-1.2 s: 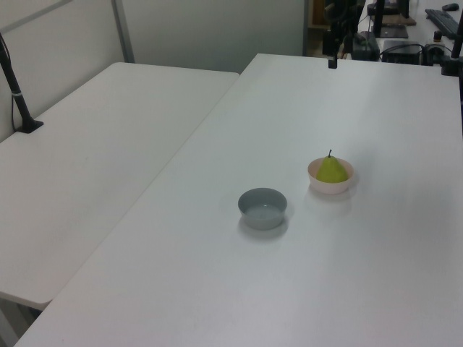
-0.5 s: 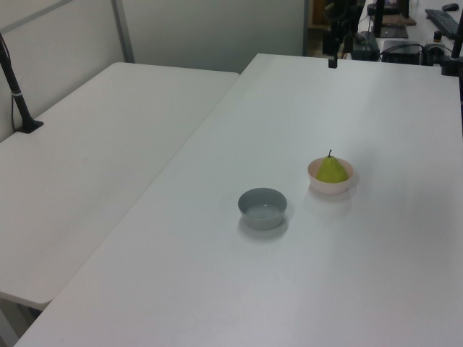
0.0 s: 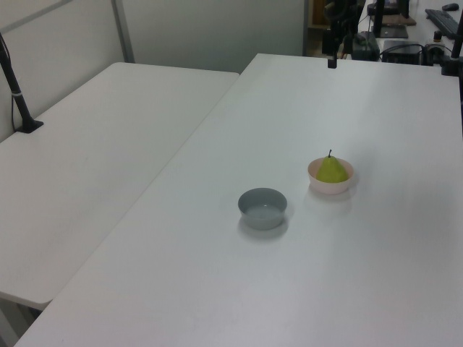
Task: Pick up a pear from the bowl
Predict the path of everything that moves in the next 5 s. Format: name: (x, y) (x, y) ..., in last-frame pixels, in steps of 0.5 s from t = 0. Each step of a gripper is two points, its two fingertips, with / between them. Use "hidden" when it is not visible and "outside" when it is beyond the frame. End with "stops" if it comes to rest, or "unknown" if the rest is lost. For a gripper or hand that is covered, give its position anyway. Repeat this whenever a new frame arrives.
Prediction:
green pear: (331, 172) (331, 172) (331, 172) (331, 172) (331, 172) (331, 172) (331, 173) (332, 174) (332, 174) (330, 167) (332, 142)
gripper: (348, 55)/(333, 68) (347, 56)/(332, 69) (339, 63)/(328, 76) (330, 77)/(323, 92) (328, 114)/(325, 131) (331, 142)/(331, 161) (332, 156)/(333, 176) (333, 167)/(336, 185) (334, 168)/(336, 184) (332, 161)/(333, 177) (334, 135)/(336, 150)

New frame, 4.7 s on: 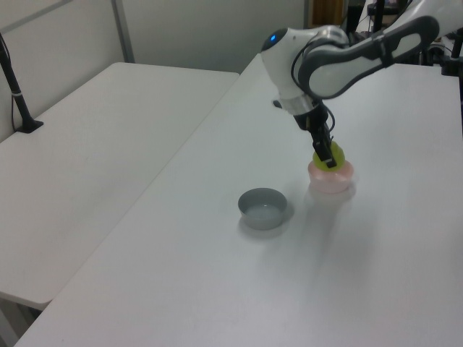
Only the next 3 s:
green pear: (328, 158) (336, 127) (341, 98) (335, 108) (329, 129) (327, 137) (327, 137)
gripper: (331, 150)/(333, 166) (339, 121)/(341, 135) (346, 95)/(343, 105) (341, 104)/(338, 114) (332, 128)/(328, 138) (332, 128)/(327, 142) (326, 111)/(320, 125)

